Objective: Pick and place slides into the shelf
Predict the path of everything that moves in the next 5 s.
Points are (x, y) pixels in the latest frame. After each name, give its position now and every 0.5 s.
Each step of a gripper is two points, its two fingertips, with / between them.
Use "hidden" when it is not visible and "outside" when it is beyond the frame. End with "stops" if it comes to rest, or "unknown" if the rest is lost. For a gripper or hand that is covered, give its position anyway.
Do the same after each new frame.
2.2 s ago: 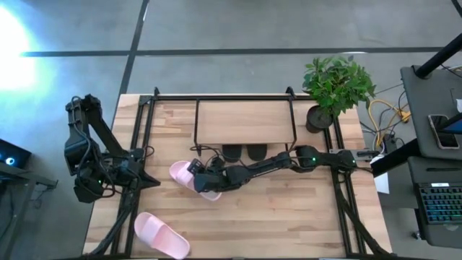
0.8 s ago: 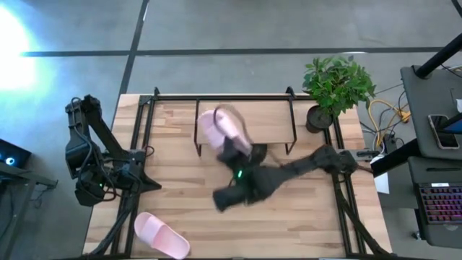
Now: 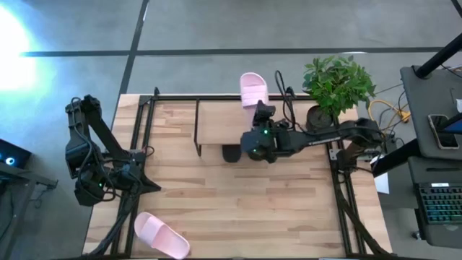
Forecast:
pink slide: (256, 102) (256, 99) (251, 106) (247, 114) (244, 121) (245, 125) (247, 125) (247, 125) (247, 125) (248, 126) (251, 127)
robot's left gripper: (161, 189)/(161, 189) (160, 188)/(160, 188) (160, 189)/(160, 189) (160, 189)/(160, 189) (161, 190)/(161, 190) (161, 187)/(161, 187) (199, 147)/(199, 147) (226, 118)/(226, 118) (233, 111)/(233, 111) (235, 111)/(235, 111) (224, 105)/(224, 105)
robot's right gripper: (259, 102)/(259, 102) (261, 96)/(261, 96) (258, 108)/(258, 108) (258, 109)/(257, 112) (250, 114)/(249, 119) (252, 113)/(252, 118) (253, 113)/(253, 118) (251, 115)/(252, 120) (253, 113)/(253, 118) (246, 117)/(246, 121) (256, 135)/(258, 138)

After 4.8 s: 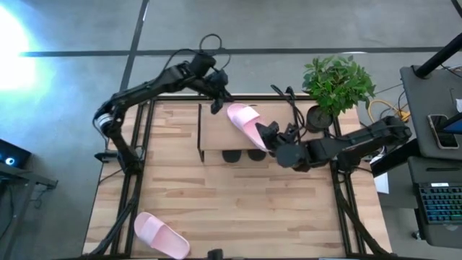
pink slide: (250, 127) (253, 126) (256, 124) stops
robot's left gripper: (233, 99)/(233, 99) (224, 122)/(224, 122) (238, 114)/(238, 114) (243, 111)/(243, 111) (226, 107)/(226, 107) (213, 124)/(213, 124) (200, 129)/(200, 129) (185, 134)/(185, 134) (170, 159)/(170, 159) (177, 180)/(177, 180) (163, 228)/(163, 228)
robot's right gripper: (256, 124)/(257, 128) (254, 144)/(256, 146) (254, 147)/(256, 149) (256, 152)/(258, 153) (278, 158)/(279, 158) (280, 145)/(280, 145) (269, 141)/(269, 141) (267, 144)/(267, 144) (269, 155)/(269, 155) (264, 179)/(264, 179) (244, 210)/(244, 210)

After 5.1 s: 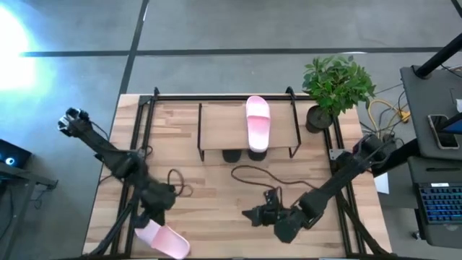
pink slide: (162, 235) (162, 235) (162, 235) (162, 235) (162, 235) (161, 235) (161, 235) (173, 232) (199, 183) (201, 165) (200, 181)
robot's left gripper: (163, 226)/(163, 226) (154, 225)/(154, 225) (148, 231)/(148, 231) (156, 239)/(156, 239) (163, 234)/(157, 234) (157, 235)/(149, 235) (149, 233)/(147, 233) (163, 233)/(163, 233) (194, 196)/(194, 196) (197, 151)/(197, 151) (199, 179)/(199, 179)
robot's right gripper: (242, 213)/(242, 213) (237, 226)/(237, 226) (237, 227)/(237, 227) (245, 234)/(245, 234) (248, 233)/(248, 233) (248, 231)/(248, 231) (248, 229)/(248, 229) (250, 227)/(250, 227) (255, 226)/(255, 226) (250, 220)/(250, 220) (235, 225)/(235, 225)

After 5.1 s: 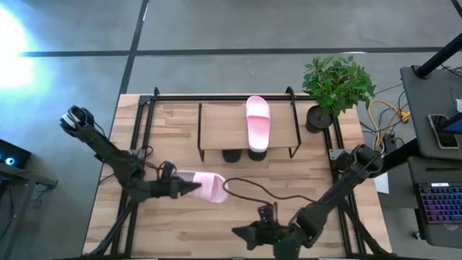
pink slide: (199, 186) (202, 201) (203, 206) (203, 208) (203, 209) (202, 209) (202, 208) (206, 213) (211, 223) stops
robot's left gripper: (200, 184)/(200, 184) (204, 202)/(205, 202) (206, 207)/(207, 207) (206, 211)/(207, 211) (205, 213)/(206, 214) (203, 213)/(204, 214) (203, 213)/(204, 214) (197, 217)/(197, 220) (191, 209)/(191, 213) (197, 220)/(197, 224) (197, 214)/(197, 218)
robot's right gripper: (232, 229)/(232, 229) (222, 222)/(226, 222) (216, 224)/(220, 225) (209, 220)/(213, 220) (209, 221)/(213, 221) (212, 221)/(216, 221) (208, 214)/(211, 214) (214, 220)/(214, 220) (216, 230)/(216, 230) (213, 227)/(220, 226) (233, 218)/(241, 217)

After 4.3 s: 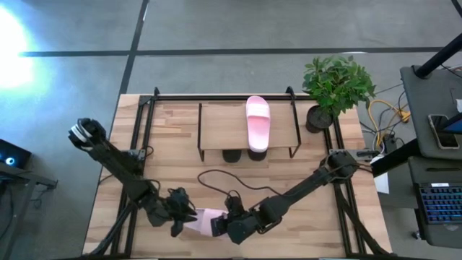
pink slide: (211, 222) (212, 222) (212, 222) (213, 222) (213, 222) (209, 218) (212, 216) (212, 215) stops
robot's left gripper: (197, 216)/(197, 220) (196, 219)/(196, 223) (201, 203)/(201, 207) (199, 197)/(200, 201) (198, 200)/(199, 204) (195, 216)/(195, 220) (197, 220)/(196, 224) (193, 221)/(193, 225) (197, 214)/(196, 219) (205, 205)/(204, 210) (190, 215)/(189, 218)
robot's right gripper: (212, 226)/(216, 226) (232, 218)/(241, 217) (230, 233)/(238, 232) (230, 249)/(232, 249) (225, 247)/(225, 247) (228, 214)/(228, 214) (231, 196)/(231, 196) (243, 219)/(243, 219) stops

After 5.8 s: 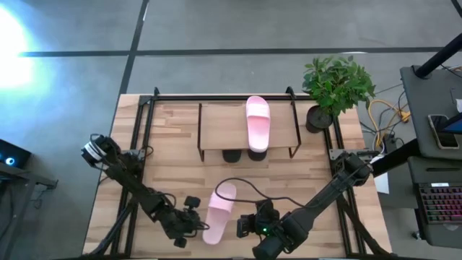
pink slide: (219, 212) (224, 209) (224, 209) (224, 209) (224, 209) (223, 205) (224, 189) (228, 155) (233, 130) (235, 124) (235, 125)
robot's left gripper: (203, 229)/(203, 229) (209, 222)/(209, 222) (211, 210)/(210, 215) (216, 201)/(216, 210) (222, 198)/(223, 207) (224, 191)/(225, 195) (222, 186)/(222, 186) (225, 135)/(225, 135) (232, 112)/(232, 112) (233, 108)/(233, 108) (229, 111)/(231, 116)
robot's right gripper: (242, 216)/(242, 216) (242, 216)/(242, 216) (243, 216)/(243, 216) (254, 221)/(254, 221) (259, 225)/(259, 225) (259, 224)/(259, 224) (260, 222)/(260, 222) (272, 200)/(272, 200) (286, 176)/(286, 176) (283, 169)/(283, 169) (284, 173)/(284, 173)

